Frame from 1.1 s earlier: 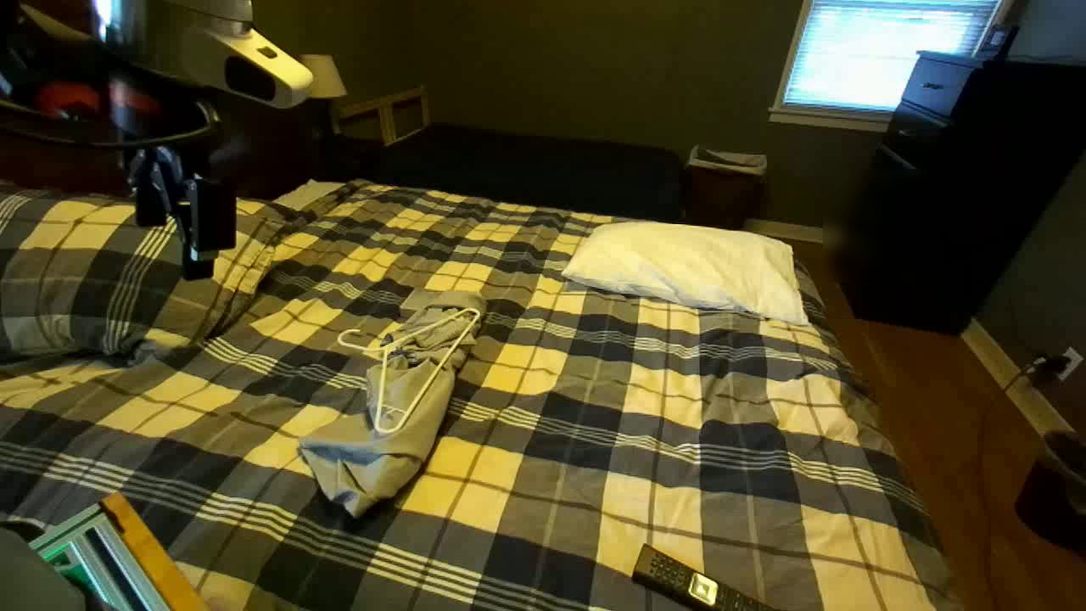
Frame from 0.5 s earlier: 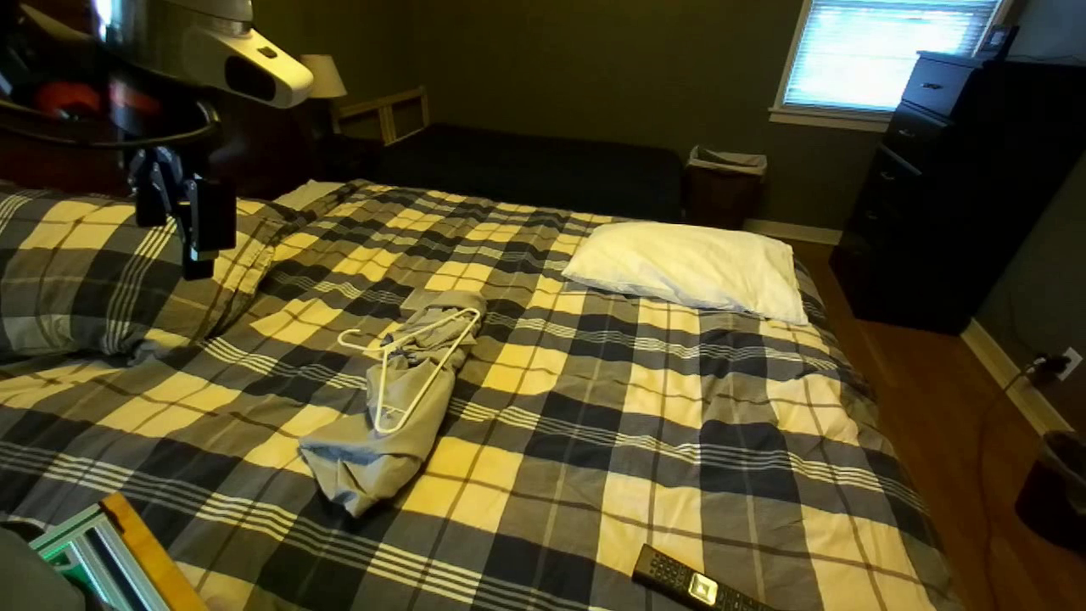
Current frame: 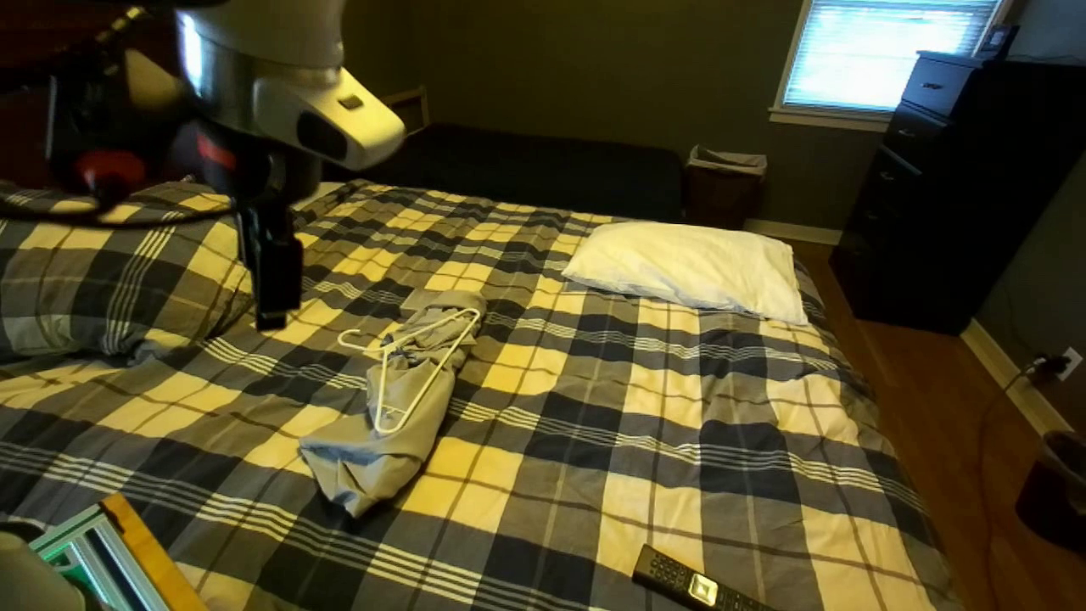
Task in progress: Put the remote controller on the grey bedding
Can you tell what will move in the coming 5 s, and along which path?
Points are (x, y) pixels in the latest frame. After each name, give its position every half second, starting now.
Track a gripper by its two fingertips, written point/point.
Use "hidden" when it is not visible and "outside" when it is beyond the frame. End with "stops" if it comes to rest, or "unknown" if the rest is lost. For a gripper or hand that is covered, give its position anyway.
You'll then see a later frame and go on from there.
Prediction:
gripper: (275, 330)/(257, 268) (318, 466)/(327, 379) (392, 493)/(412, 408) (519, 580)/(544, 494) (553, 568)/(580, 484) outside/(678, 544) outside/(718, 575) outside/(743, 577) (724, 597)/(739, 532) (690, 580)/(701, 524) (680, 608)/(694, 551)

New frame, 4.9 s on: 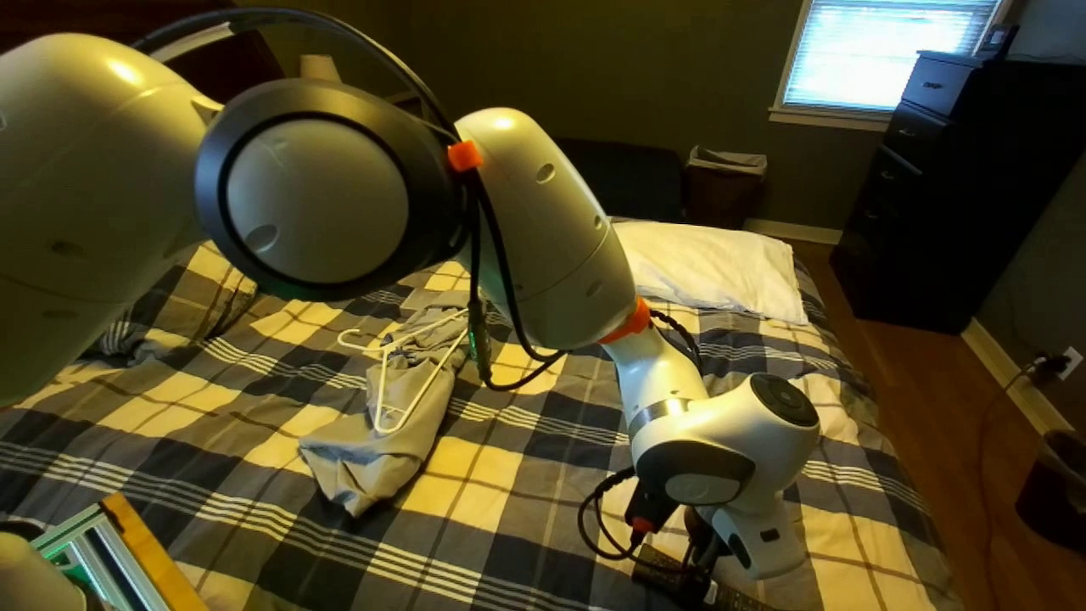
black remote controller: (709, 594) (709, 594) (711, 594) (715, 564) (660, 432) (538, 357) (439, 348) (434, 350) (435, 349) (420, 340) (409, 346)
gripper: (680, 604)/(694, 548) outside/(689, 569) outside/(693, 579) (701, 589)/(703, 556) (661, 455)/(652, 429) (539, 375)/(526, 357) (435, 362)/(419, 348) (439, 364)/(421, 351) (452, 364)/(429, 357) (438, 334)/(414, 333) (429, 334)/(396, 331)

